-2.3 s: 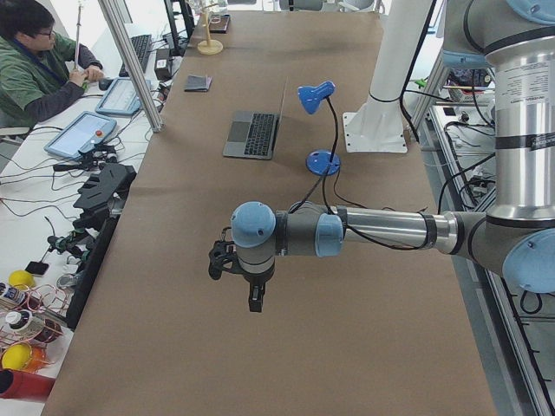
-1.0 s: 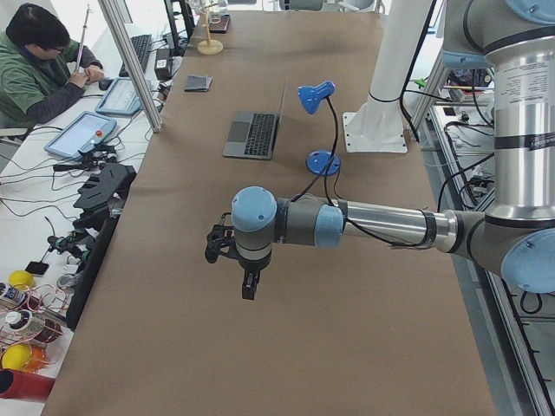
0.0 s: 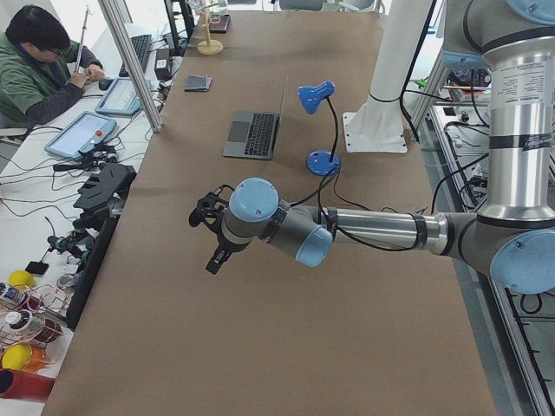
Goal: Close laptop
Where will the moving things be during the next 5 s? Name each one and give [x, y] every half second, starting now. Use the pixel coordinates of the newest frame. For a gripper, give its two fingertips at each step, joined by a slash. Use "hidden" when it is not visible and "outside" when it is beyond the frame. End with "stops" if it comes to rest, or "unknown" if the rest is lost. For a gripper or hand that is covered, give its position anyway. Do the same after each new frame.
robot's left gripper: [215, 265]/[234, 239] [218, 247]/[238, 225] [236, 212]/[253, 191] [261, 179]/[274, 159] [281, 170]/[290, 155] [289, 142]/[289, 142] [290, 131]/[290, 131] [291, 126]/[291, 126] [287, 126]/[287, 126] [280, 125]/[280, 125] [273, 122]/[273, 122]
robot's right gripper: [275, 6]/outside [273, 25]/[272, 18] [277, 46]/[277, 42] [290, 64]/[290, 62] [304, 73]/[304, 73] [308, 82]/[308, 82] [304, 86]/[304, 86] [296, 83]/[296, 83] [291, 82]/[291, 82] [285, 82]/[285, 82] [279, 82]/[279, 82]

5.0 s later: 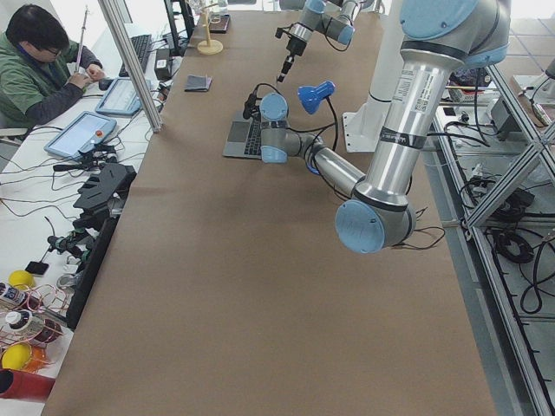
robot's left gripper: [273, 122]/[273, 122] [264, 120]/[264, 120] [251, 122]/[251, 122] [236, 129]/[236, 129] [227, 136]/[227, 136] [226, 144]/[226, 144] [228, 150]/[228, 150] [230, 146]/[230, 145] [232, 143]/[235, 136] [227, 163]/[239, 146] [216, 213]/[235, 193]
robot's right gripper: [279, 82]/[279, 82] [269, 83]/[269, 83] [256, 85]/[256, 85] [248, 88]/[248, 88] [239, 96]/[239, 96] [235, 103]/[235, 103] [237, 108]/[237, 108] [238, 107]/[238, 107] [241, 92]/[242, 91] [253, 57]/[254, 50] [270, 25]/[269, 17]

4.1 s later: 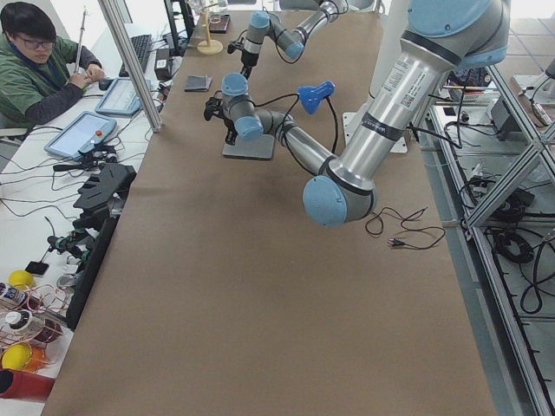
robot's left gripper: [232, 146]/[237, 135] [222, 173]/[236, 155] [218, 236]/[239, 215] [244, 312]/[261, 282] [259, 328]/[274, 296] [262, 329]/[276, 297] [266, 331]/[279, 298] stops
robot's right gripper: [244, 84]/[246, 82] [258, 47]/[258, 39] [276, 19]/[274, 11] [297, 13]/[295, 5] [299, 14]/[298, 6] stops

